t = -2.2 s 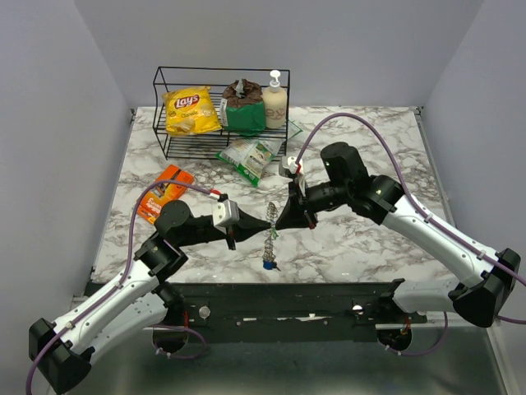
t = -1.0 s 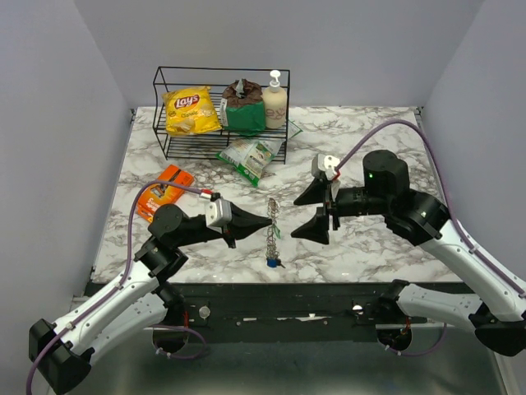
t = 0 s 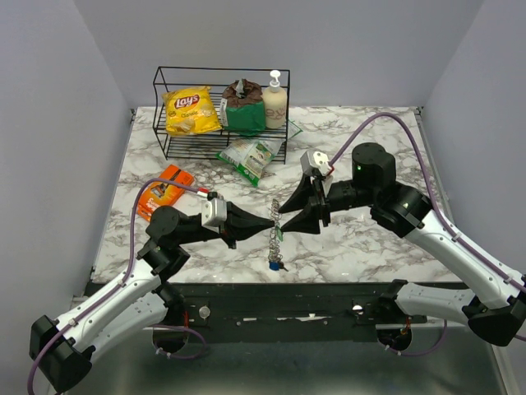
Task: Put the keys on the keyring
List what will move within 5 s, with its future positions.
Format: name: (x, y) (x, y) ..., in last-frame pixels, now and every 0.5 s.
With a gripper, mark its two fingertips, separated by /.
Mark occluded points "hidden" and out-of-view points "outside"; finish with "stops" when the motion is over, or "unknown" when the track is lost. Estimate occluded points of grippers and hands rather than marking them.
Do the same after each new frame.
large metal keyring disc: (275, 230) (275, 230) (275, 230) (276, 230) (277, 230) (277, 230) (274, 232) (275, 234) (280, 238) (283, 240) (283, 241)
key with green tag: (279, 234) (280, 234) (280, 234) (281, 234) (282, 233) (282, 230) (282, 230) (283, 232) (287, 235) (290, 237) (290, 239)
key with blue tag: (275, 266) (275, 266) (275, 266) (276, 266) (278, 266) (277, 266) (276, 268) (275, 270) (281, 271) stops
robot's left gripper: (275, 223)/(275, 223) (275, 223)/(275, 223) (275, 222)/(275, 222) (275, 222)/(275, 222) (276, 222)/(276, 222) (276, 222)/(276, 222) (274, 217)/(275, 223) (272, 203)/(275, 224) (275, 196)/(278, 216) (276, 207)/(278, 226) (281, 216)/(282, 229)
robot's right gripper: (281, 229)/(278, 212) (280, 228)/(277, 212) (278, 228)/(276, 215) (277, 227)/(275, 217) (276, 222)/(276, 221) (277, 220)/(277, 220) (278, 220)/(278, 220) (278, 220)/(278, 220) (283, 227)/(283, 227) (286, 231)/(286, 231) (286, 230)/(286, 230)

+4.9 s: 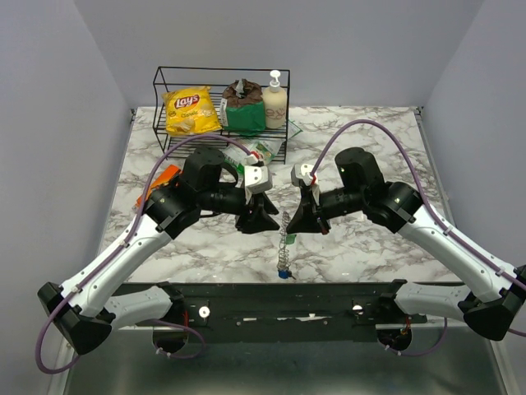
large metal keyring disc: (284, 241) (282, 242) (281, 240) (283, 240) (284, 241) (284, 235) (276, 230) stops
key with green tag: (290, 239) (290, 239) (290, 238) (291, 237) (287, 239) (288, 234) (284, 227) stops
key with blue tag: (284, 274) (280, 274) (278, 272) (280, 273) (283, 274) (285, 268) (284, 263) (282, 264) (277, 266) stops
robot's left gripper: (279, 214)/(281, 227) (283, 220)/(284, 231) (285, 226)/(285, 231) (285, 230)/(285, 230) (285, 231)/(285, 231) (284, 227)/(284, 227) (278, 219)/(278, 219) (278, 217)/(278, 217) (279, 217)/(279, 217) (280, 217)/(280, 217) (281, 212)/(281, 220)
robot's right gripper: (286, 230)/(286, 230) (286, 230)/(286, 230) (286, 230)/(286, 230) (286, 229)/(286, 229) (285, 233)/(285, 222) (292, 231)/(294, 205) (296, 222)/(299, 200) (294, 228)/(292, 206) (288, 230)/(285, 213) (283, 223)/(282, 220) (282, 220)/(282, 220)

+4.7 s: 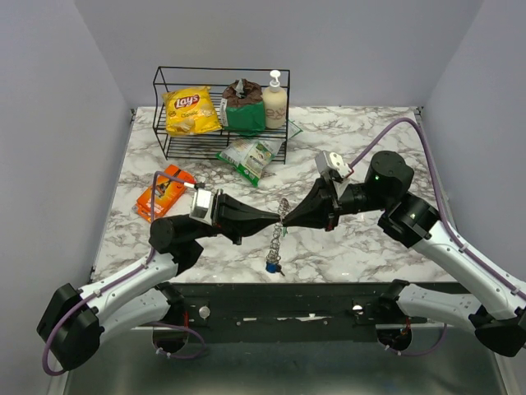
large metal keyring disc: (279, 230) (280, 230) (281, 231) (283, 233) (283, 236) (282, 238) (282, 238) (283, 239) (281, 241) stops
key with green tag: (284, 230) (287, 230) (289, 230) (291, 233) (291, 234) (290, 234) (290, 237) (290, 240) (287, 240) stops
key with blue tag: (271, 267) (279, 266) (279, 265) (278, 267) (276, 269) (270, 267) (277, 268) (285, 269) (282, 272) stops
robot's left gripper: (280, 217)/(280, 217) (277, 207)/(278, 221) (283, 198)/(286, 219) (281, 213)/(283, 230) (285, 218)/(285, 231) (287, 225)/(287, 225) (287, 234)/(287, 234) (285, 234)/(285, 234) (282, 237)/(282, 237) stops
robot's right gripper: (282, 221)/(282, 221) (283, 220)/(283, 220) (284, 218)/(284, 218) (287, 225)/(287, 225) (287, 225)/(287, 225) (287, 225)/(287, 225) (287, 233)/(287, 233) (284, 231)/(288, 214) (286, 236)/(290, 221) (287, 240)/(287, 229) (286, 239)/(286, 234)

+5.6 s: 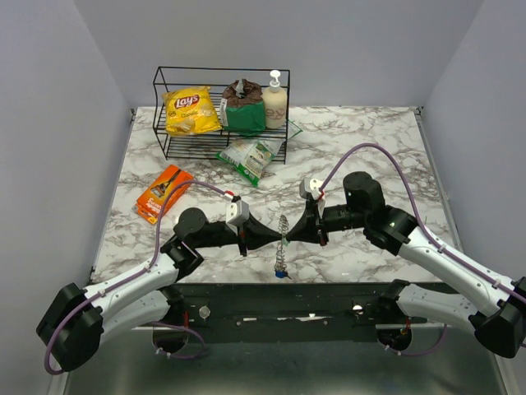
robot's right gripper: (286, 237)/(286, 237) (287, 237)/(287, 236) (289, 245)/(289, 227) (288, 241)/(288, 229) (288, 236)/(288, 236) (287, 236)/(287, 236) (286, 238)/(286, 238) (285, 239)/(285, 239) (286, 247)/(284, 234) (292, 244)/(296, 214) (292, 242)/(298, 213)

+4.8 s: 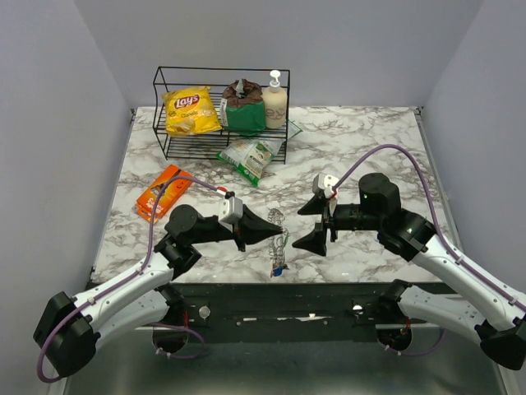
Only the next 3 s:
large metal keyring disc: (278, 238) (287, 228) (314, 217) (308, 217) (300, 225) (296, 229) (296, 229)
key with green tag: (284, 239) (294, 229) (315, 210) (310, 220) (294, 229) (289, 236) (289, 236)
key with blue tag: (277, 272) (285, 259) hidden (318, 247) (305, 254) (313, 258) (313, 258)
robot's left gripper: (283, 230)/(283, 230) (289, 221)/(289, 221) (315, 194)/(315, 194) (312, 209)/(312, 209) (287, 221)/(288, 223) (259, 206)/(278, 220) (218, 198)/(243, 196)
robot's right gripper: (292, 243)/(297, 214) (294, 240)/(301, 211) (306, 230)/(318, 202) (312, 224)/(329, 198) (309, 225)/(325, 199) (304, 226)/(319, 200) (297, 225)/(312, 200)

